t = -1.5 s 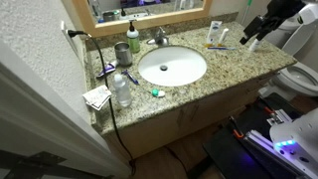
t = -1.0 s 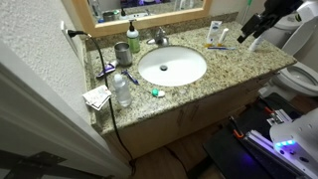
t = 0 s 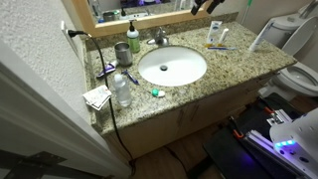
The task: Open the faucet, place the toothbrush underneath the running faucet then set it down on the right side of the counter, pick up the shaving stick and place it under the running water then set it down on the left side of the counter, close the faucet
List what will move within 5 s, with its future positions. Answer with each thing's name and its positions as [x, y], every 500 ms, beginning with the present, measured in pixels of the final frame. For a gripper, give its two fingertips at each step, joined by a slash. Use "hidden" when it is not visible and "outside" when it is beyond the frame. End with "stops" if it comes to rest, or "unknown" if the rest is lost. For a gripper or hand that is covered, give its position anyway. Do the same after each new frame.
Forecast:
gripper: [208, 11]/[194, 13] [192, 12]/[177, 11] [188, 25]/[173, 25] [182, 25]/[168, 26] [174, 28]/[160, 29] [170, 29]/[158, 31] [164, 31]/[158, 32] [164, 31]/[160, 31] [164, 28]/[160, 28] [161, 22]/[157, 21] [173, 25]/[161, 25]

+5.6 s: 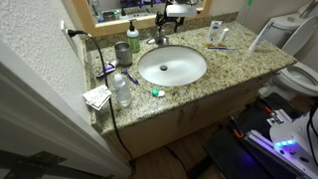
gripper: [174, 31]/[160, 32] [170, 32]/[160, 32] [165, 31]/[160, 32] [164, 25]/[159, 24] [166, 6]/[162, 4] [202, 6]/[189, 2] [224, 5]/outside [241, 19]/[222, 14] [244, 21]/[225, 16] [238, 32]/[221, 25] [233, 36]/[219, 30]

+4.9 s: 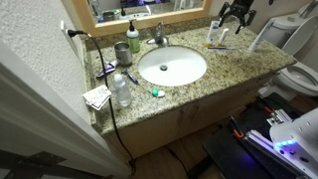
blue toothbrush: [221, 48] [221, 48] [221, 48] [221, 48] [221, 48] [221, 48] [221, 49] [221, 49] [219, 49] [206, 49] [192, 50]
gripper: [236, 34]/[220, 27] [227, 44]/[216, 36] [226, 45]/[216, 38] [225, 51]/[217, 43] [222, 54]/[216, 45] [221, 55]/[215, 47] [219, 55]/[216, 50] [217, 53]/[217, 52] [214, 51]/[213, 50] [217, 48]/[216, 47] [207, 49]/[206, 48]

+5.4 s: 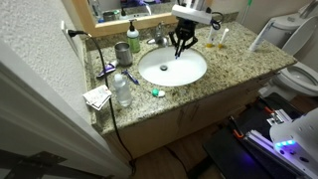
blue toothbrush: [181, 50] [176, 51] [173, 50] [170, 48] [169, 43] [170, 49] [167, 53] [165, 53] stops
gripper: [178, 56]/[177, 55] [173, 61]/[171, 60] [167, 64]/[165, 63] [167, 55]/[166, 55] [166, 49]/[164, 49] [167, 55]/[166, 54] [165, 61]/[163, 61] [161, 59]/[160, 59] stops

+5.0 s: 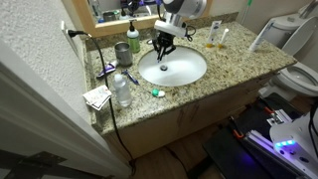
blue toothbrush: [163, 53] [170, 56] [176, 59] [189, 63] [207, 66] [222, 67] [232, 65] [232, 63] [229, 64] stops
gripper: [161, 60]/[159, 60] [161, 60]/[159, 60] [169, 67]/[167, 66] [184, 65]/[182, 64] [204, 71]/[202, 70] [212, 70]/[211, 68] [227, 66]/[226, 65] [223, 62]/[222, 61] [219, 67]/[214, 61] [205, 58]/[194, 48] [201, 56]/[188, 46]

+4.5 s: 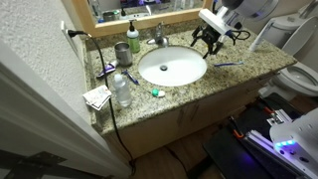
gripper: [204, 58]/[192, 47] [201, 57]/[188, 46] [184, 60]/[166, 52] [181, 55]/[161, 52] [173, 52]/[153, 51] [164, 55]/[145, 60] [161, 55]/[142, 61] [150, 59]/[136, 69] [148, 63]/[134, 72] [143, 71]/[129, 78] [136, 74]/[126, 79]

